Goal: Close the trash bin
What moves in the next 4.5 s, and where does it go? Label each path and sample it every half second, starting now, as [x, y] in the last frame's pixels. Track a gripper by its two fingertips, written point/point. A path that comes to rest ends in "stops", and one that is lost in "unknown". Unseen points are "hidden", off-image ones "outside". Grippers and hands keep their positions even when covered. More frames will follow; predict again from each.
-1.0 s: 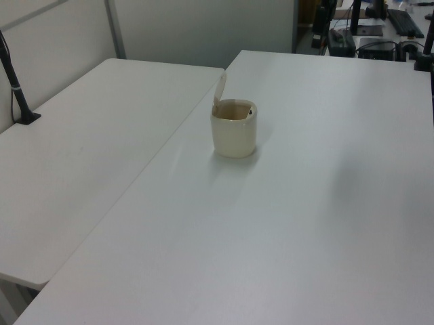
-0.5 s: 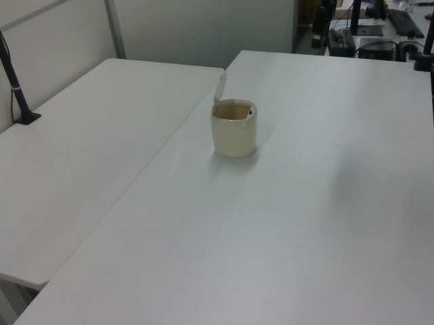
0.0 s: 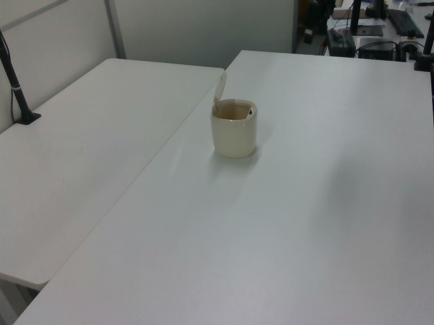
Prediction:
cream trash bin lid: [220, 91] [220, 91] [220, 91] [220, 91] [220, 91] [225, 95] [230, 104] [234, 109] stops
gripper: [319, 34]/[307, 43] [273, 32]/[249, 29] [230, 50]/[218, 45] [210, 72]/[210, 72] [211, 79]/[211, 79] [222, 86]/[221, 86] [234, 98]/[233, 98] [240, 110]/[240, 110] [250, 104]/[248, 104] [302, 55]/[281, 61]

